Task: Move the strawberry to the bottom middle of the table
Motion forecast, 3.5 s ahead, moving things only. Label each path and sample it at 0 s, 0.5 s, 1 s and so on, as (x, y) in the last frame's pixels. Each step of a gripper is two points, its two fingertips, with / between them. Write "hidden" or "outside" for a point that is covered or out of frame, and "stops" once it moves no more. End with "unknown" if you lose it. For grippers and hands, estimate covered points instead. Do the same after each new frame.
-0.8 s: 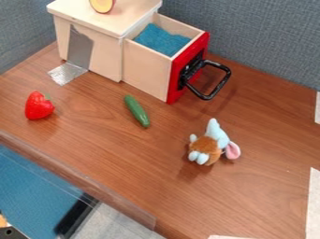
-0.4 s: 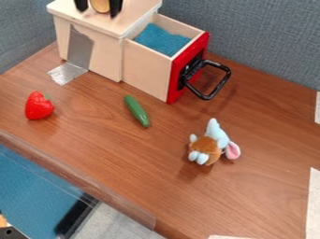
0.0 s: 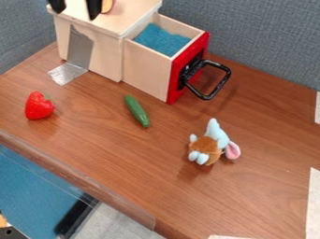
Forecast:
red strawberry: (39, 106) (39, 106) (39, 106) (38, 106) (38, 106) (57, 107) (98, 141) (117, 164)
black robot gripper: (58, 13)/(93, 19) (30, 52)/(59, 64) (19, 78)/(46, 94) (18, 96)/(43, 113) (22, 106)/(46, 122) (41, 107)/(65, 123) (81, 139)/(106, 161) (100, 162)/(125, 182)

